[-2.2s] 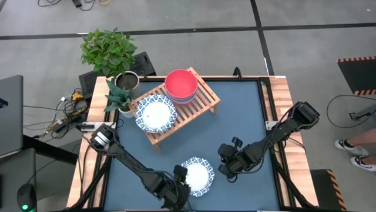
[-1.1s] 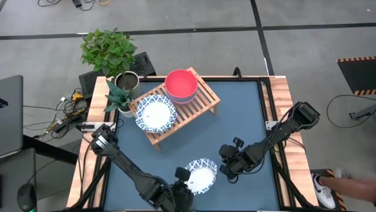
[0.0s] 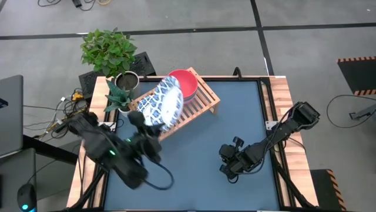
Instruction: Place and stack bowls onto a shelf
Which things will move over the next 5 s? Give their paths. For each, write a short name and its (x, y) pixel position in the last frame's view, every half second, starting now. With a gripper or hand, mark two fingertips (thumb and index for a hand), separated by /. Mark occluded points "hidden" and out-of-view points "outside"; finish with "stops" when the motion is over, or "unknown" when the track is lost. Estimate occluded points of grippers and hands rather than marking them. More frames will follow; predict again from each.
blue and white patterned bowl: (167, 103) (148, 93) (147, 104) (153, 109) (159, 113) (161, 116) stops
robot's left gripper: (168, 127)/(168, 127) (146, 110)/(146, 110) (147, 122)/(147, 122) (149, 127)/(149, 127) (149, 126)/(149, 127) (149, 124)/(148, 127) (149, 123)/(147, 129) (151, 128)/(150, 135) (158, 133)/(159, 140) (164, 136)/(165, 143) (158, 122)/(158, 130)
robot's right gripper: (222, 154)/(224, 151) (222, 154)/(224, 151) (222, 154)/(224, 151) (222, 154)/(224, 151) (222, 154)/(224, 151) (222, 154)/(224, 151) (222, 154)/(224, 151) (222, 154)/(223, 150) (216, 155)/(217, 151) (227, 154)/(226, 149) (245, 134)/(244, 129)

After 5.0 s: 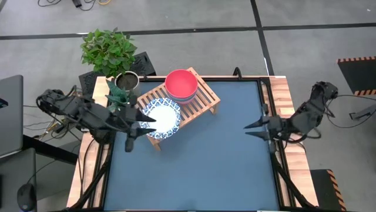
robot's left gripper: (158, 122)/(158, 130) (146, 126)/(144, 133) (133, 124)/(131, 129) (136, 129)/(133, 134) (139, 137)/(136, 142) (143, 142)/(140, 147) (142, 149)/(138, 154) stops
robot's right gripper: (245, 134)/(244, 129) (253, 124)/(252, 120) (259, 118)/(258, 114) (256, 120)/(255, 116) (246, 130)/(245, 126) (240, 134)/(239, 130) (238, 130)/(238, 126) (237, 125)/(237, 121) stops

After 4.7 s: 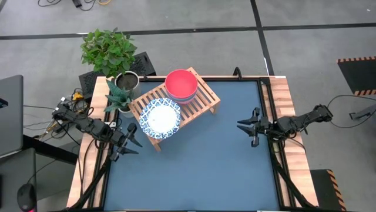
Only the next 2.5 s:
human hand: outside (32, 211)/(29, 203) (18, 211)/(18, 195) stops

